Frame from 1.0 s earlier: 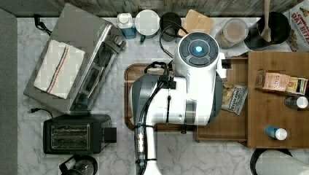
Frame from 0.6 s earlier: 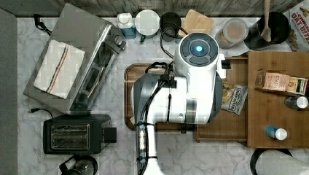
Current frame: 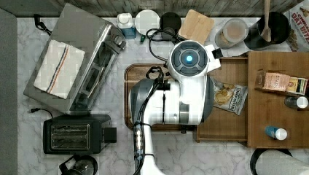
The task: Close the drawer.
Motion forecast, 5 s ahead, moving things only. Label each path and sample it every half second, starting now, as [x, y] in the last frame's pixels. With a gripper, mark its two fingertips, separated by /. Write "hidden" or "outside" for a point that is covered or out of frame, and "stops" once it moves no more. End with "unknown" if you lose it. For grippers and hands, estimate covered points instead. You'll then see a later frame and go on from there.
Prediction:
wooden drawer with black handle: [224, 99] [224, 99] [224, 99] [224, 99] [224, 99] [226, 99] [237, 99] [266, 99] [274, 99] stops
bag of chips: [225, 96] [225, 96] [225, 96] [225, 96] [225, 96] [227, 96] [236, 96] hidden hidden hidden hidden
gripper: [185, 74]/[181, 73] [180, 82]/[176, 81] [177, 83]/[172, 83] [175, 92]/[172, 92] [175, 99]/[171, 99] [179, 96]/[175, 96] [195, 94]/[191, 95] [224, 93]/[220, 94] [233, 93]/[229, 94] stops

